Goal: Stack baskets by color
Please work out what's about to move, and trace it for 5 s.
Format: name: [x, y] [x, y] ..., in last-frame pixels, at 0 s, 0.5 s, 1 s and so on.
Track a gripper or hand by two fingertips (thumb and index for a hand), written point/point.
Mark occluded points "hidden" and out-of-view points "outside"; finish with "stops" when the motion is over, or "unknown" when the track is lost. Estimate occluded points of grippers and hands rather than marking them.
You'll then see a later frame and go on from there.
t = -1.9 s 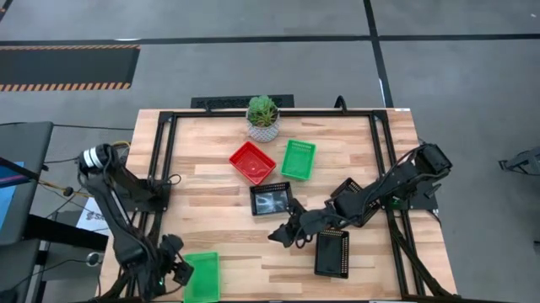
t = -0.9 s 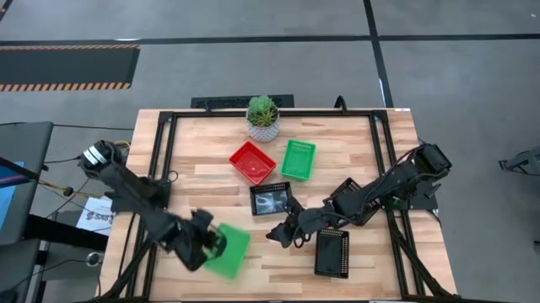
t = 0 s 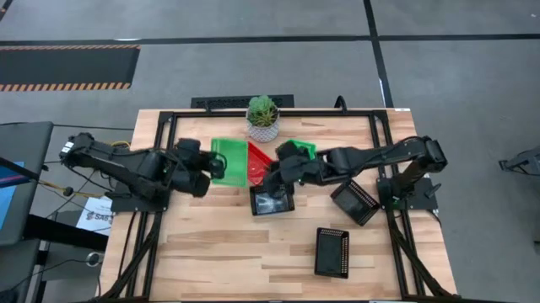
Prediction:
green plastic basket: [229, 162] [232, 144] [237, 134] [249, 137] [261, 130] [280, 127] [290, 142] [299, 155] stops
robot's left gripper: [215, 152]/[215, 152] [220, 130]/[220, 130] [221, 123]/[221, 123] [232, 128]/[232, 128] [242, 128]/[244, 128] [241, 124]/[252, 135] [225, 126]/[235, 139] [222, 127]/[232, 138] [222, 127]/[232, 138] [219, 130]/[229, 142] [217, 132]/[227, 144]
robot's right gripper: [264, 168]/[269, 164] [260, 145]/[265, 140] [255, 133]/[267, 125] [260, 133]/[271, 126] [268, 128]/[269, 128] [295, 119]/[295, 119] [308, 149]/[308, 149] [310, 156]/[310, 156] [308, 155]/[313, 156] [320, 154]/[329, 154] [355, 185]/[364, 180]

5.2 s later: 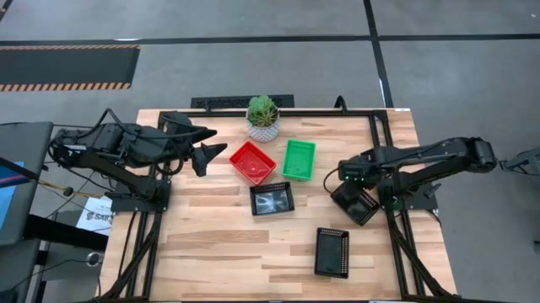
black plastic basket: [354, 201] [354, 202] [343, 196] [306, 184] [274, 189] [276, 197] stops
black plastic basket: [332, 252] [332, 252] [332, 252] [332, 252] [332, 252] [332, 252] [332, 252] [332, 252] [332, 252] [331, 253] [327, 243]
robot's left gripper: [217, 133]/[226, 145] [216, 135]/[226, 147] [215, 135]/[224, 147] [206, 132]/[214, 142] [206, 135]/[213, 145] [206, 137]/[212, 147] [206, 137]/[212, 147] [206, 140]/[212, 151] stops
robot's right gripper: [356, 190]/[364, 185] [356, 194]/[363, 190] [353, 186]/[354, 186] [309, 164]/[309, 164] [272, 174]/[272, 174] [274, 183]/[274, 183] [275, 190]/[273, 185] [307, 195]/[312, 186] [340, 234]/[350, 231] [342, 252]/[352, 250] [341, 254]/[342, 254]

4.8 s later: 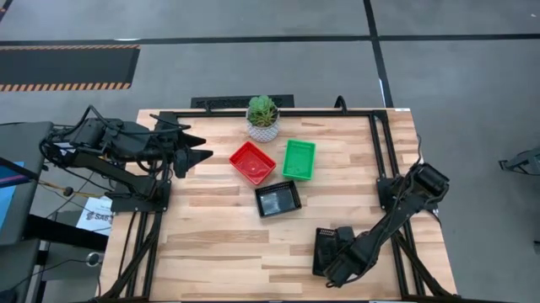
black plastic basket: [278, 199] [278, 199] [278, 199] [278, 199] [283, 199] [290, 200] stops
black plastic basket: [330, 253] [322, 226] [301, 178] [282, 189] [284, 195] [290, 199] stops
black plastic basket: [278, 200] [278, 200] [278, 200] [278, 200] [283, 199] [290, 201] stops
robot's right gripper: [340, 256]/[347, 255] [337, 222]/[337, 222] [301, 162]/[301, 162] [278, 177]/[278, 177] [280, 182]/[280, 181] [285, 188]/[284, 186] [287, 192]/[282, 182] [281, 194]/[277, 185] [279, 193]/[277, 187] [278, 193]/[276, 187] [276, 188]/[274, 181]

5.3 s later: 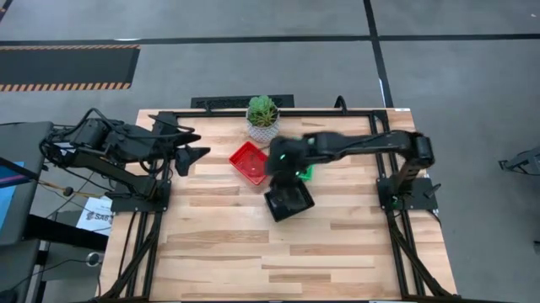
robot's left gripper: [201, 138]/[210, 149] [206, 139]/[213, 153] [193, 139]/[192, 156] [191, 156]/[188, 168] [195, 163]/[192, 176] [198, 165]/[198, 179] [210, 176]/[209, 190] stops
robot's right gripper: [271, 194]/[270, 188] [319, 156]/[317, 149] [343, 154]/[341, 149] [339, 167]/[338, 162] [338, 169]/[337, 164] [335, 172]/[335, 167] [333, 174]/[334, 169] stops

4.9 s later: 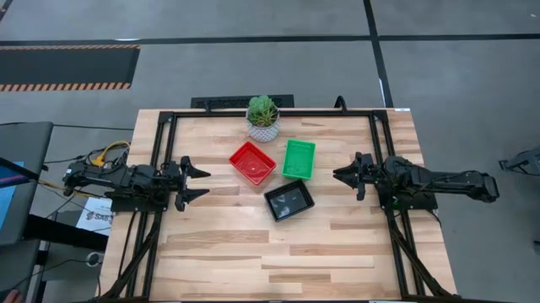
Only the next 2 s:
human hand: [21, 297]/[15, 291] [12, 298]/[2, 295] stops

